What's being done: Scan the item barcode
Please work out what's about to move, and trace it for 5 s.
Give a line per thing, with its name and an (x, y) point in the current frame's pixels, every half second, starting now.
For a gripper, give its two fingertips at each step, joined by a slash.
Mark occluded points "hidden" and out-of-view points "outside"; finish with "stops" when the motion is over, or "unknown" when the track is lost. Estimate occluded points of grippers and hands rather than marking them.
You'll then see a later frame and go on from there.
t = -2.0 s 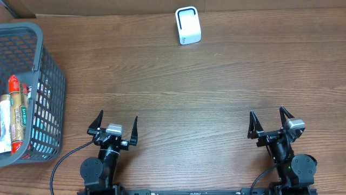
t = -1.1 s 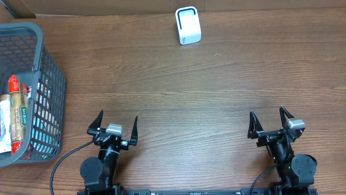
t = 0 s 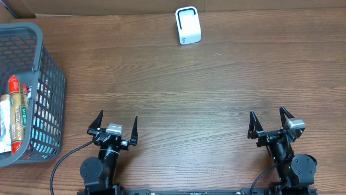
robot's left gripper: (105, 112)/(134, 117) (105, 112)/(134, 117) (104, 112)/(134, 117) (104, 112)/(133, 117) (103, 109)/(133, 115) (94, 77)/(126, 83) (79, 49)/(111, 45) outside/(13, 61) outside outside/(2, 88) outside/(24, 101)

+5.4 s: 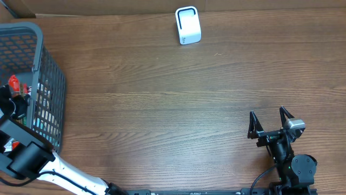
spaghetti pack with orange ends: (17, 115) (16, 114) (15, 86) (5, 73) (2, 65) (68, 59) (128, 74) (147, 94) (155, 109) stops
robot's left gripper: (14, 122)/(36, 110) (22, 118)/(24, 117) (19, 93)/(21, 93) (7, 71)/(8, 70) outside (78, 53)/(80, 53) (134, 74)/(135, 74) (147, 102)/(148, 102) (143, 96)/(166, 92) (97, 58)/(129, 47) outside/(2, 75)

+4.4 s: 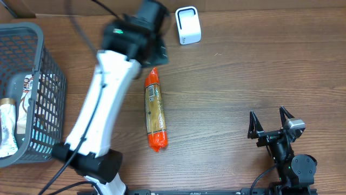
small teal packet: (40, 138) (40, 138) (40, 138) (40, 138) (39, 138) (39, 139) (39, 139) (26, 130) (9, 92) (63, 42) (151, 60)
robot's left gripper: (119, 62)/(150, 55) outside/(15, 63) outside/(13, 101) (22, 147)/(37, 121) (29, 148)/(45, 125) (38, 148)/(51, 130) (40, 144)/(47, 134) (37, 137)/(37, 137) outside (69, 43)/(69, 43) (154, 63)/(154, 63)

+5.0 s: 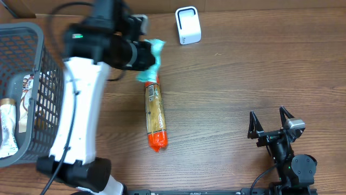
small teal packet: (151, 60) (173, 87) (187, 103) stops
white and brown snack pouch: (37, 102) (37, 102) (37, 102) (37, 102) (37, 102) (37, 102) (37, 102) (37, 102) (37, 102) (35, 99) (22, 86)
robot's left gripper: (154, 63)/(154, 63) (179, 94)/(187, 94) (172, 92)/(187, 92) (85, 48)/(104, 39) outside outside/(22, 81) (18, 93)/(44, 83) (33, 100)/(56, 92) (41, 99)/(48, 97) (43, 98)/(43, 98) (22, 83)/(22, 83)

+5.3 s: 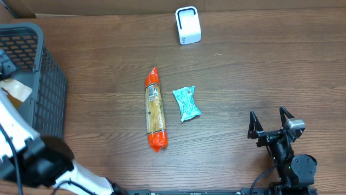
spaghetti pack with orange ends: (155, 109) (155, 109) (155, 109) (155, 109) (160, 110) (168, 111) stops
white and brown snack pouch: (9, 79) (19, 65) (69, 86) (119, 106) (138, 110) (141, 112) stops
robot's left gripper: (0, 72)/(0, 72) (26, 53)/(26, 53) (115, 72)/(115, 72) (129, 96)/(129, 96) (145, 104)/(145, 104) (139, 106)/(155, 106) (81, 61)/(115, 51) outside outside/(20, 91) (8, 112)/(36, 101) outside/(23, 113)

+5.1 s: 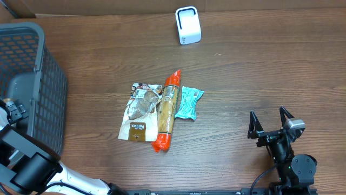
white tube with gold cap: (8, 128) (8, 128) (8, 128) hidden (34, 66) (121, 48) (204, 80) (216, 95) (221, 101) stops
robot's left gripper: outside/(20, 114) (3, 127)/(25, 116) (16, 123)/(17, 123) (18, 103)/(18, 103) outside (133, 44)/(133, 44) (210, 80)/(210, 80) (209, 90)/(219, 90) (206, 84)/(218, 85) (135, 72)/(151, 71) (92, 116)/(112, 111)

